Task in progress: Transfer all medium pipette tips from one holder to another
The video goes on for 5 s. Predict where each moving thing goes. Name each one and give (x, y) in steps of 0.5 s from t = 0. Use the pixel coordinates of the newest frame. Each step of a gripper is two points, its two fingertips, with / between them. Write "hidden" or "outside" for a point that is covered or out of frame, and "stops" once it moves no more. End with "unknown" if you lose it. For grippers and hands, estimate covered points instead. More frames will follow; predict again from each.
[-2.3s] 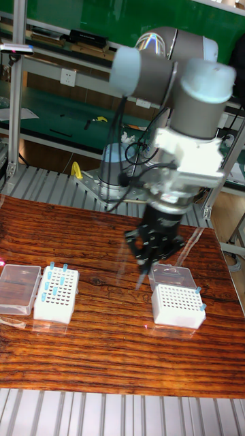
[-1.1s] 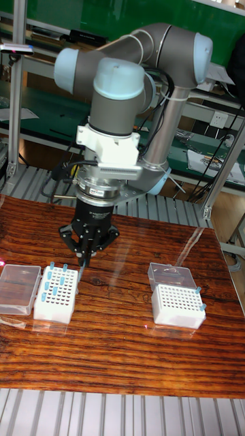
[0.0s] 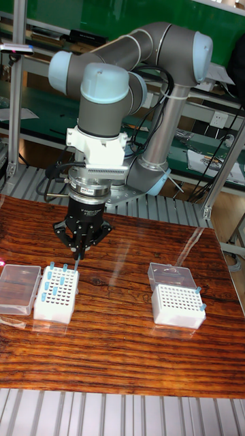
blue pipette tip: (77, 264) (76, 265) (75, 268) (74, 271) (72, 275) stops
black two-finger gripper: (76, 258)/(82, 259) (74, 260)/(81, 260) (73, 260)/(82, 260) (72, 260)/(85, 260) (71, 260)/(89, 259) (85, 264)/(100, 263) (103, 268)/(116, 267) (117, 270)/(129, 270) (131, 272)/(142, 272) (152, 275)/(163, 274) (177, 277)/(187, 277)

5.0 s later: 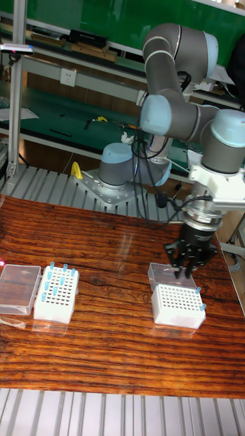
blue pipette tip: (196, 293) (196, 293) (196, 293) (196, 293) (196, 293) (197, 293) (197, 293) (197, 293) (196, 287) (194, 281) (193, 274)
black two-finger gripper: (177, 277)/(187, 277) (189, 279)/(200, 279) (196, 281)/(207, 282) (196, 285)/(206, 286) (195, 288)/(204, 290) (195, 290)/(203, 291) (197, 290)/(203, 291) (198, 290)/(203, 292) (197, 285)/(202, 286) (196, 277)/(201, 278) (194, 270)/(199, 271)

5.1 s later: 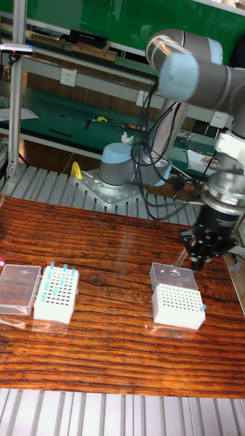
blue pipette tip: (193, 272) (168, 273) (161, 275) (140, 276) (102, 274) (86, 275) (73, 277) (72, 278) (72, 279) stops
black two-finger gripper: (194, 269)/(199, 270) (170, 269)/(175, 270) (161, 271)/(167, 272) (139, 272)/(145, 272) (101, 271)/(107, 271) (85, 272)/(91, 272) (72, 273)/(78, 273) (72, 274)/(78, 274) (72, 275)/(78, 275) stops

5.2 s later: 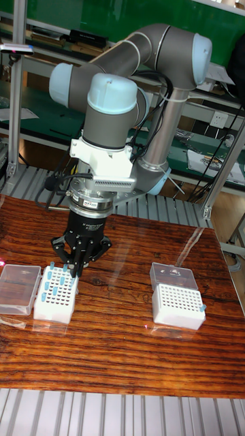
blue pipette tip: (73, 280) (69, 289) stops
black two-finger gripper: (73, 276)/(79, 276) (71, 276)/(83, 275) (95, 281)/(105, 281) (119, 286)/(126, 286) (138, 290)/(143, 290) (150, 291)/(155, 292) (165, 294)/(169, 295) (185, 299)/(188, 300) (204, 304)/(207, 305) (204, 302)/(211, 302) (200, 302)/(215, 301)

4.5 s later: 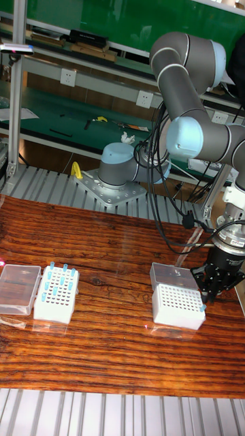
blue pipette tip: (201, 311) (201, 311) (201, 311) (201, 311) (201, 311) (201, 311) (201, 311) (201, 311) (201, 310) (201, 310) (206, 302)
black two-finger gripper: (204, 302)/(211, 302) (200, 302)/(215, 301) (195, 302)/(219, 301) (197, 305)/(216, 305) (198, 308)/(214, 308) (198, 309)/(212, 310) (198, 310)/(209, 312) (199, 310)/(208, 312) (201, 310)/(207, 311) (203, 309)/(207, 310) (207, 299)/(212, 301)

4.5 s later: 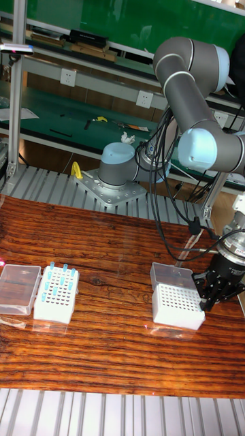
blue pipette tip: (201, 310) (206, 302) (203, 296) (180, 287) (165, 287) (149, 288) (121, 290) (92, 291) (74, 292) (70, 291) (70, 291)
black two-finger gripper: (203, 309)/(207, 310) (207, 299)/(212, 301) (205, 292)/(210, 294) (182, 284)/(187, 285) (167, 283)/(172, 284) (150, 284)/(156, 285) (122, 286)/(128, 287) (93, 288)/(99, 288) (74, 288)/(80, 289) (70, 287)/(76, 288) (70, 287)/(76, 288)

